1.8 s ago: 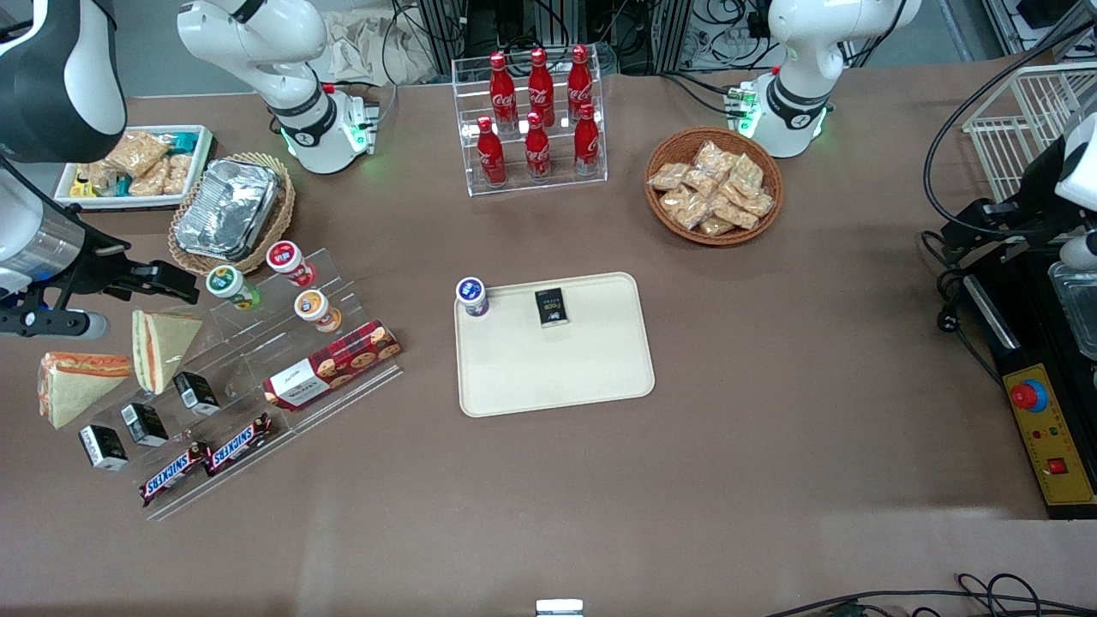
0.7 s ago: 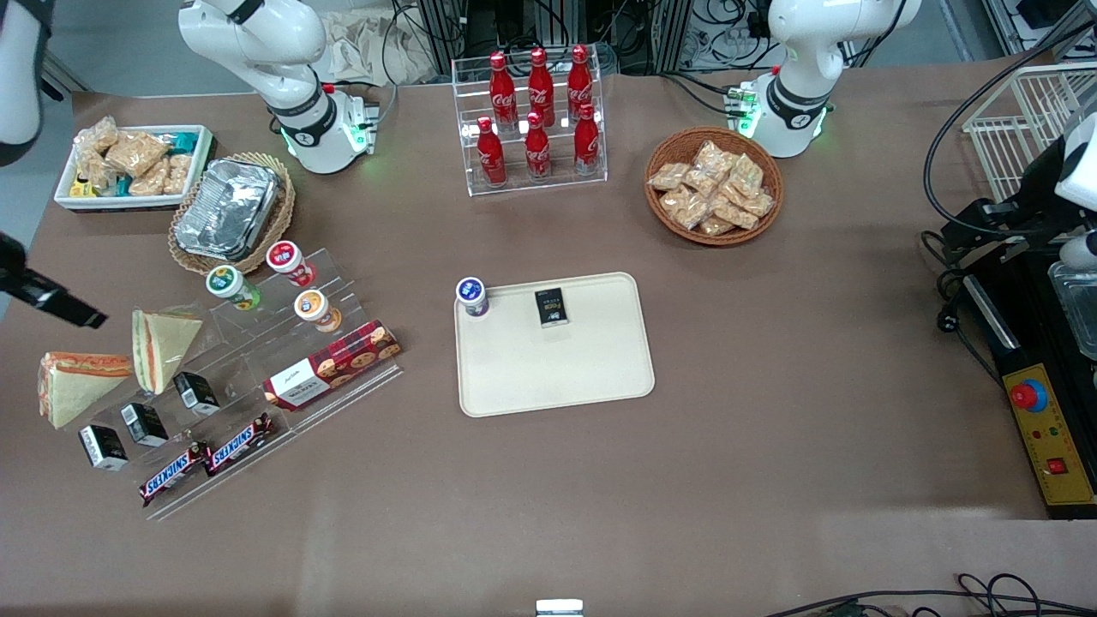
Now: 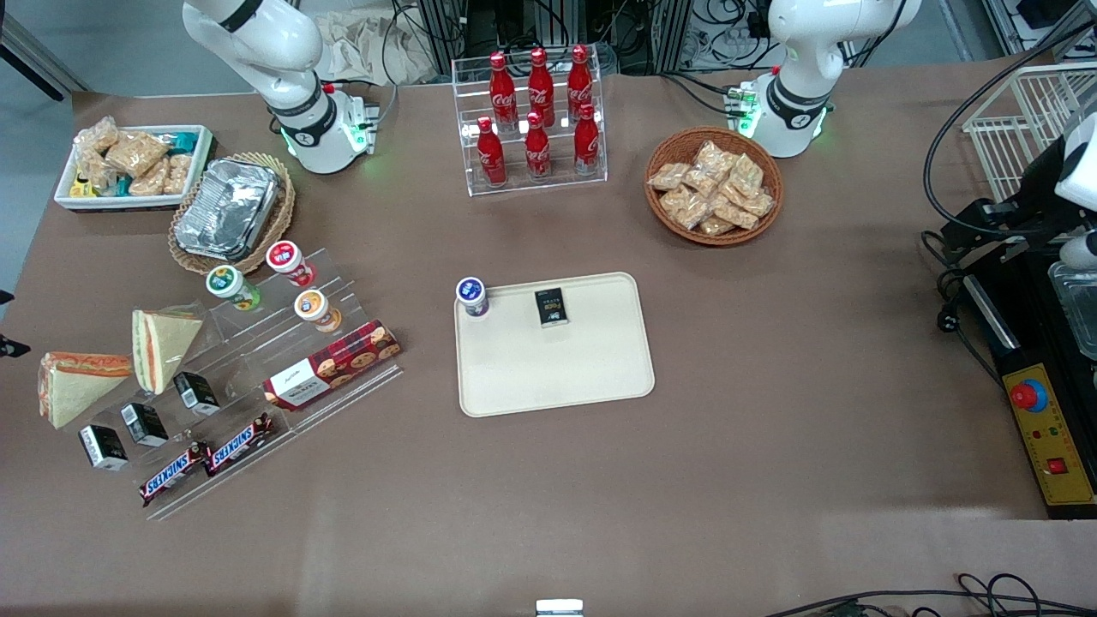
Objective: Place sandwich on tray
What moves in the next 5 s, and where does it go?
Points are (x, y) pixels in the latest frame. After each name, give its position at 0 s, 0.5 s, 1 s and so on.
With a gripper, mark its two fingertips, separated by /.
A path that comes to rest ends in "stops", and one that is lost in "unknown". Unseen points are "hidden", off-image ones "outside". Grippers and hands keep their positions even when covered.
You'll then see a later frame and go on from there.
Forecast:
wrapped triangular sandwich: (77, 384) (77, 384) (77, 384) (77, 384) (75, 383) (78, 378) (84, 370) (97, 363) (186, 352) (276, 341) (374, 354)
gripper: (9, 304)/(23, 352) (48, 325)/(62, 371) (63, 341)/(76, 385) (73, 354)/(84, 396) (75, 361)/(87, 396) (72, 368)/(80, 389) (76, 371)/(86, 386) (95, 345)/(112, 354) (173, 323)/(194, 327) (266, 312)/(288, 312) (360, 325)/(381, 321)

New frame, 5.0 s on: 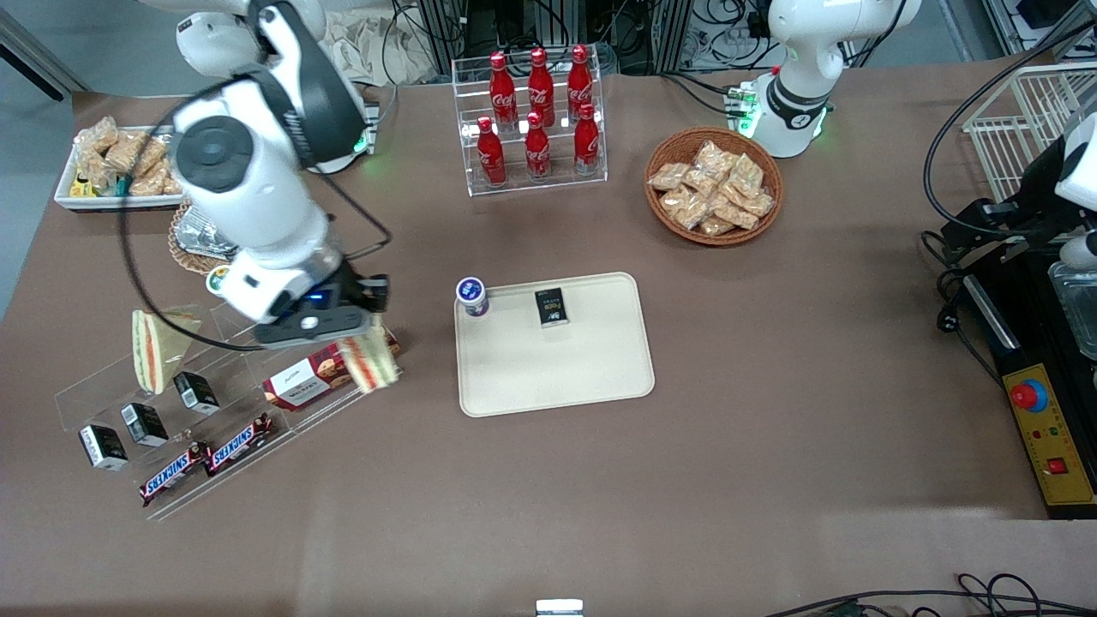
wrapped triangular sandwich: (367, 355) (473, 345) (517, 361) (539, 375) (550, 381) stops
gripper: (351, 325)/(373, 321) (456, 320)/(473, 313) (492, 347)/(505, 336) (521, 371)/(530, 359) (534, 379)/(538, 366) (538, 381)/(541, 367) (541, 389)/(544, 367) (538, 397)/(546, 355) (541, 397)/(553, 354) (524, 368)/(540, 321) (420, 348)/(461, 305)

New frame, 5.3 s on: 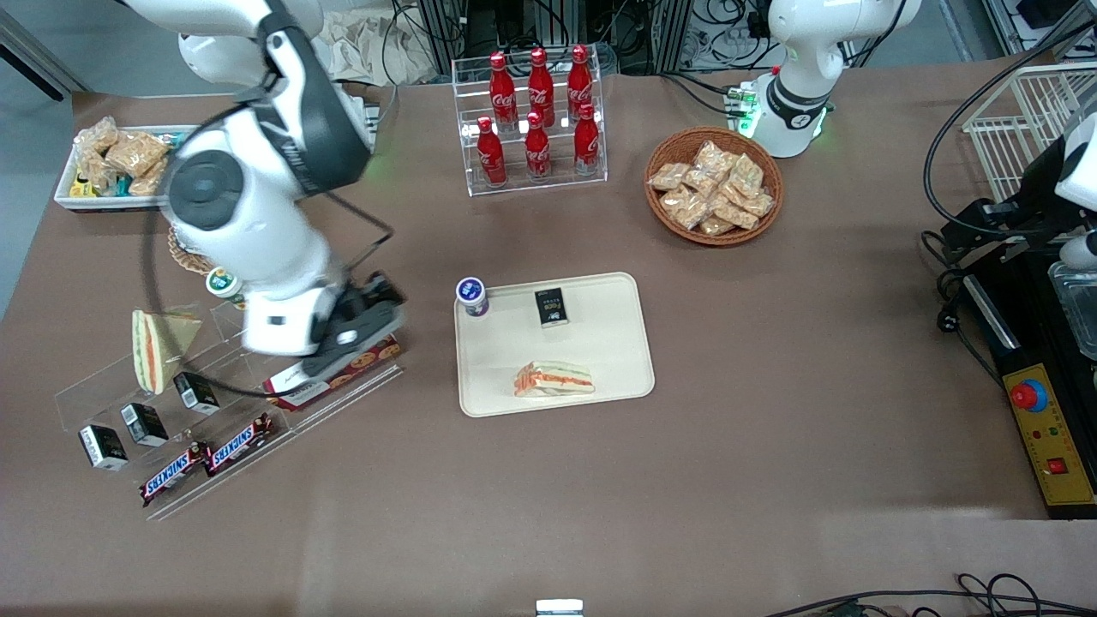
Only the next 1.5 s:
gripper: (338, 360)/(390, 323) (205, 367)/(271, 351) (150, 337)/(213, 330) (129, 330)/(190, 326)

